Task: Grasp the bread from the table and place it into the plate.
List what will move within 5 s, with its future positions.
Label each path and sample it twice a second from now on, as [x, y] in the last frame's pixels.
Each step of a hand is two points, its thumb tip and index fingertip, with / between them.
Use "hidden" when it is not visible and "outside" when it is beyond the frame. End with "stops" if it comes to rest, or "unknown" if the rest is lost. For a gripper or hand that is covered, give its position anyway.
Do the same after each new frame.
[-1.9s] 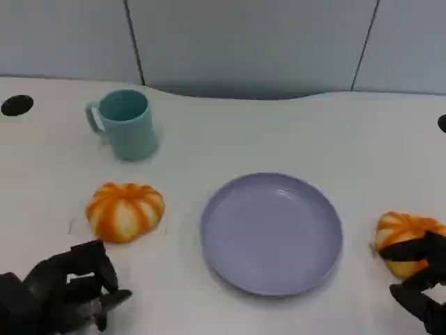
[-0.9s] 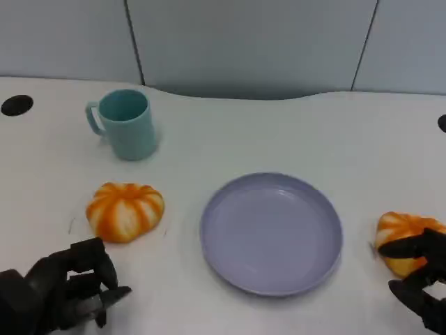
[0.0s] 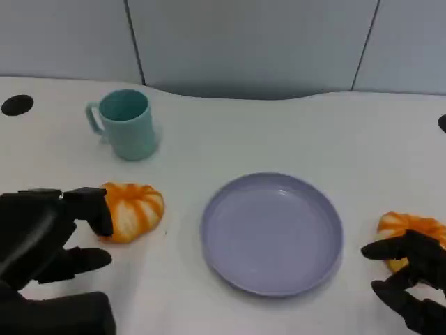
orange striped round bread: [125, 212] [125, 212] [125, 212] [125, 212] [125, 212] [125, 212] [125, 212] [127, 211] [130, 205] [134, 194] [137, 163]
left robot hand: [109, 258]/[107, 233] [99, 254]/[125, 177] [102, 242]/[138, 167] [106, 235]/[145, 167] [108, 235]/[141, 179] [109, 239]/[132, 184] [110, 239]/[133, 190] [113, 237]/[135, 190] [119, 231]/[135, 185] [126, 221]/[136, 175] [128, 193]/[138, 148]
right robot hand: [373, 284]/[363, 251] [367, 283]/[358, 251] [366, 283]/[358, 250] [367, 283]/[359, 250] [371, 284]/[363, 249] [375, 284]/[368, 248] [377, 282]/[369, 246] [379, 278]/[370, 240] [382, 275]/[372, 235] [386, 273]/[376, 232] [387, 270]/[377, 229]

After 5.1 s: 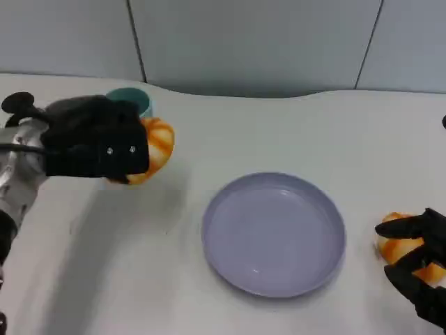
orange striped round bread: [137, 151] [195, 155] [226, 167] [241, 185] [255, 202] [272, 230] stops
left robot hand: [126, 182]/[138, 137] [174, 185]/[197, 143] [202, 195]/[230, 157] [216, 210]/[247, 175] [230, 225]/[263, 193] [232, 219]/[270, 195] [226, 197]/[284, 171] [195, 220]/[229, 199] [164, 244]/[174, 227] [132, 267]/[119, 255] [135, 279]/[119, 272]
right robot hand: [386, 269]/[377, 229] [379, 267]/[371, 227] [378, 268]/[369, 228] [380, 269]/[371, 231] [382, 271]/[372, 234] [380, 271]/[371, 235] [379, 270]/[369, 234] [380, 270]/[370, 234] [381, 271]/[371, 235] stops

